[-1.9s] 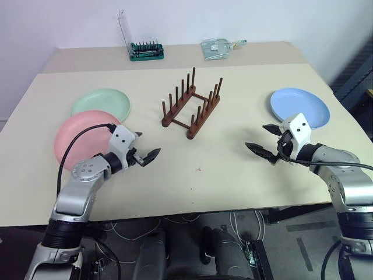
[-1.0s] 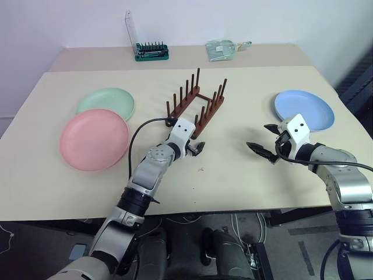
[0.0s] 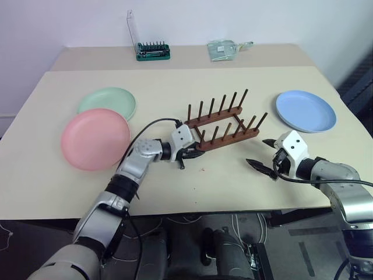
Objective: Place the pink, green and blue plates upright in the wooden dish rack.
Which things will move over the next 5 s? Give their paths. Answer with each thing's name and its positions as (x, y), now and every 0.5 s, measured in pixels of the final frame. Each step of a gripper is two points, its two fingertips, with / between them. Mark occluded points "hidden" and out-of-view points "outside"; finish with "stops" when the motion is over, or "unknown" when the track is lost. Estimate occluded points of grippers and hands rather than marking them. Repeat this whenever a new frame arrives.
wooden dish rack: (222, 124) (217, 124) (220, 124) (216, 119) stops
pink plate: (96, 139) (93, 141) (98, 139) (92, 142) (90, 143) (91, 142) (105, 120) (145, 79) (175, 64) (206, 50) (255, 54)
green plate: (106, 108) (103, 108) (108, 108) (102, 111) (100, 112) (102, 110) hidden (102, 110) (100, 111) stops
blue plate: (305, 111) (302, 110) (305, 113) (300, 110) stops
left gripper: (196, 135)/(205, 152) (182, 136)/(189, 155) (194, 143)/(201, 158) (185, 141)/(193, 153) (140, 131)/(153, 141) (82, 155)/(87, 154) (74, 128)/(77, 124) (98, 75)/(102, 70) (104, 51)/(114, 40) (111, 27)/(125, 10) (150, 119)/(164, 128)
right gripper: (262, 141)/(245, 159) (260, 142)/(245, 160) (248, 135)/(236, 145) (235, 138)/(226, 148) (222, 134)/(212, 155) (215, 131)/(205, 154) (213, 126)/(202, 152) (205, 101)/(197, 127) (208, 94)/(203, 106) (210, 87)/(208, 85) (253, 70)/(250, 71)

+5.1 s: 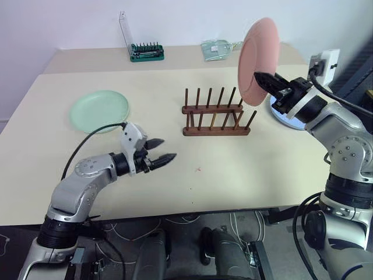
pink plate: (259, 62) (255, 92) (253, 94) (255, 95) (256, 95) (256, 95) (257, 95) (255, 94) stops
green plate: (99, 111) (99, 111) (100, 111) (108, 106) (133, 82) (158, 58) (185, 61) (197, 53) (217, 37) (223, 66) (223, 87)
left gripper: (164, 141)/(177, 154) (176, 150)/(187, 166) (147, 126)/(162, 134) (79, 105)/(85, 97) (99, 86)/(104, 80) (120, 67)/(123, 63) (145, 66)/(148, 63) (103, 36)/(114, 18) (137, 105)/(154, 109) (162, 129)/(179, 142) (167, 131)/(184, 145)
right gripper: (258, 72)/(254, 73) (255, 85)/(252, 86) (278, 54)/(257, 66) (203, 76)/(191, 107) (197, 81)/(188, 114) (191, 87)/(185, 121) (190, 97)/(187, 101) (191, 92)/(189, 90) (213, 38)/(209, 38) (223, 50)/(219, 51) (223, 52)/(217, 54)

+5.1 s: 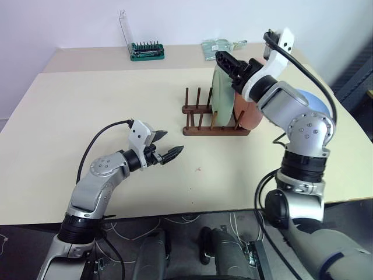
green plate: (223, 91) (227, 94) (223, 93) (223, 93) (222, 93) (225, 93) (228, 94) (237, 96) (240, 96) (238, 96) (231, 94)
blue plate: (300, 109) (302, 110) (299, 108) (305, 102) hidden (196, 29) (198, 73) (197, 93) stops
left gripper: (168, 132)/(184, 146) (175, 137)/(190, 153) (186, 137)/(200, 156) (184, 138)/(198, 157) (176, 134)/(191, 150) (160, 137)/(176, 152) (159, 137)/(174, 152) (160, 137)/(175, 152) (169, 139)/(183, 157) (188, 144)/(200, 166) (173, 142)/(186, 162)
right gripper: (222, 51)/(216, 53) (319, 29)/(288, 43) (289, 114)/(287, 112) (292, 113)/(290, 111) (319, 0)/(314, 0) (202, 16)/(198, 17) (200, 54)/(196, 56) (222, 55)/(213, 62) (256, 61)/(245, 70) (254, 108)/(252, 111) (261, 127)/(259, 129)

